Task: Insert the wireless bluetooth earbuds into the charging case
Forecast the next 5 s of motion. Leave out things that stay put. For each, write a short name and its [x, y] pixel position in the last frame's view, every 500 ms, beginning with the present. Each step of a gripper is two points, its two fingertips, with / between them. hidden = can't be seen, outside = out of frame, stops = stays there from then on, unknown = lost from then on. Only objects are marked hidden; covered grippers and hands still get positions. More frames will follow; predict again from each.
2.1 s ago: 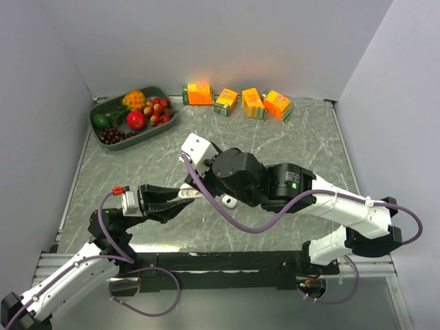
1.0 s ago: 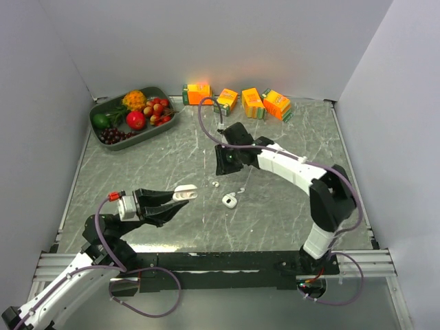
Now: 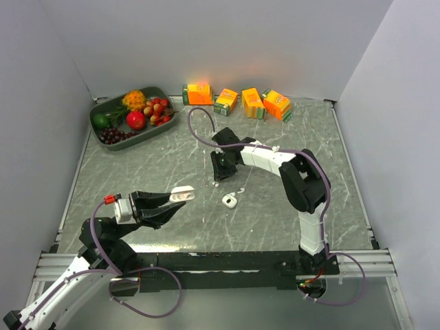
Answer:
oblong white charging case: [182, 194] [182, 194] [182, 194] [182, 194] [182, 192] [184, 187] [188, 182] stops
curved white earbud: [216, 184] [216, 184] [214, 186] [210, 185] [215, 176] [223, 168] [226, 168] hidden hidden hidden hidden
robot's left gripper: [181, 193]/[184, 200] [181, 193]/[184, 200] [181, 193]/[184, 201] [181, 193]/[184, 200] [181, 191]/[184, 199] [183, 185]/[187, 192] [188, 180]/[191, 187] stops
robot's right gripper: [215, 180]/[220, 179] [215, 183]/[219, 182] [213, 184]/[216, 183] [213, 186]/[213, 186] [216, 176]/[216, 176] [230, 153]/[230, 153] [224, 167]/[224, 167] [198, 179]/[198, 179] [189, 184]/[189, 184] [182, 186]/[182, 186] [183, 182]/[183, 182]

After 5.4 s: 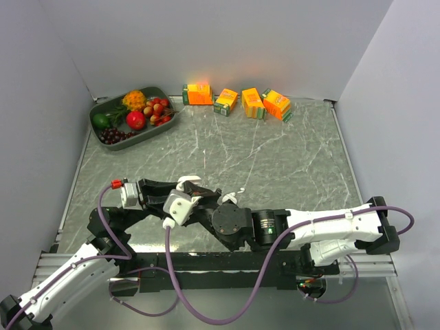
oblong white charging case: [189, 183] [189, 183] [190, 184] [189, 184] [188, 184] [188, 184] [188, 185] [188, 186] [190, 176] [194, 155] [193, 158]
robot's left gripper: [188, 183]/[191, 191] [188, 183]/[191, 191] [189, 184]/[192, 191] [189, 184]/[192, 191] [188, 183]/[191, 190] [188, 183]/[191, 191] [188, 183]/[191, 191] [189, 183]/[192, 191] [188, 176]/[192, 181] [192, 155]/[197, 154] [193, 159]/[197, 156]
robot's right gripper: [185, 181]/[185, 181] [186, 182]/[186, 182] [187, 184]/[187, 184] [188, 187]/[190, 183] [193, 183]/[198, 175] [197, 143]/[208, 132] [186, 169]/[194, 158] [187, 175]/[195, 164] [222, 144]/[238, 135] [224, 168]/[239, 162] [226, 170]/[240, 165]

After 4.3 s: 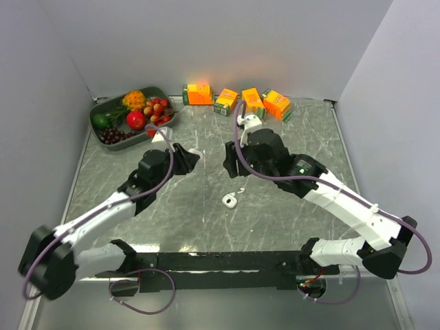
robot's left gripper: [192, 156]/[198, 156] [194, 159]/[199, 157] [189, 161]/[197, 156] [170, 168]/[183, 160] [168, 175]/[185, 170] [165, 192]/[184, 186] [173, 193]/[194, 191] [209, 197]/[231, 200] [218, 199]/[239, 207] [215, 198]/[234, 206] [221, 199]/[233, 204]
robot's right gripper: [224, 163]/[239, 157] [225, 169]/[239, 164] [227, 172]/[241, 167] [228, 171]/[243, 167] [225, 196]/[240, 191] [220, 200]/[236, 202] [229, 187]/[246, 189] [253, 173]/[272, 176] [257, 174]/[276, 176] stops

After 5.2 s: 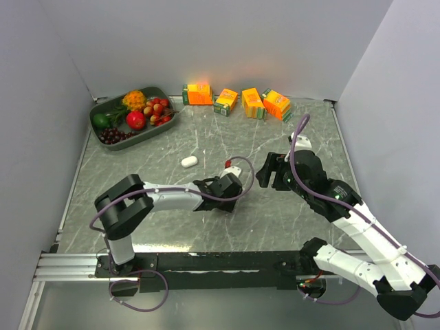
robot's left gripper: [220, 200]/[231, 205] [201, 192]/[212, 199] [200, 192]/[210, 204] [204, 192]/[212, 206] [201, 192]/[211, 205] [200, 191]/[209, 204] [199, 191]/[208, 204] [197, 189]/[207, 202] [197, 186]/[207, 199] [196, 185]/[206, 198] [195, 184]/[208, 201]
robot's right gripper: [258, 174]/[277, 175] [243, 165]/[262, 162] [209, 190]/[227, 180] [201, 192]/[219, 181] [200, 193]/[218, 182] [201, 192]/[219, 181] [206, 188]/[224, 178] [207, 182]/[223, 173] [201, 187]/[212, 182] [204, 185]/[208, 183] [209, 185]/[209, 185]

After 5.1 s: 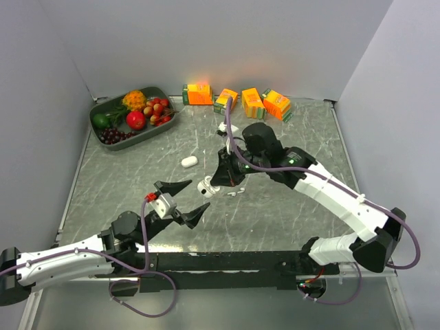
squarish white charging case: [208, 187] [218, 195] [219, 197] [215, 202] [214, 204] [214, 204] [213, 204] stops
robot's left gripper: [192, 181]/[209, 202] [201, 192]/[212, 218] [208, 191]/[213, 216] [215, 199]/[215, 221] [216, 204]/[216, 220] [217, 205]/[217, 219] [217, 207]/[217, 216] [217, 205]/[217, 218] [217, 201]/[217, 215] [217, 199]/[218, 214] [217, 203]/[217, 211]
robot's right gripper: [212, 182]/[212, 182] [221, 187]/[222, 185] [219, 192]/[219, 191] [215, 195]/[216, 194] [214, 197]/[214, 195] [213, 197]/[214, 196] [213, 198]/[214, 196] [214, 195]/[214, 194] stops

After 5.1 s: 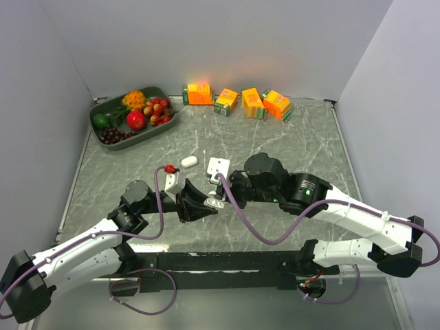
squarish white charging case: [214, 201] [214, 202] [211, 201] [198, 193] [186, 185] [185, 185] [185, 185] [185, 185] [186, 186] [190, 185] [194, 184]
robot's left gripper: [217, 204]/[217, 211] [216, 204]/[217, 211] [214, 203]/[214, 210] [202, 196]/[204, 203] [190, 187]/[193, 193] [189, 187]/[192, 192] [189, 187]/[193, 192] [190, 188]/[193, 193] [190, 188]/[193, 193] [191, 188]/[195, 193] [196, 187]/[200, 192]
robot's right gripper: [215, 195]/[215, 193] [214, 198]/[216, 190] [213, 198]/[220, 177] [229, 163]/[242, 157] [235, 184]/[247, 187] [237, 183]/[246, 186] [240, 188]/[248, 190] [243, 189]/[246, 190] [247, 188]/[250, 188] [239, 160]/[242, 158] [235, 169]/[238, 166]

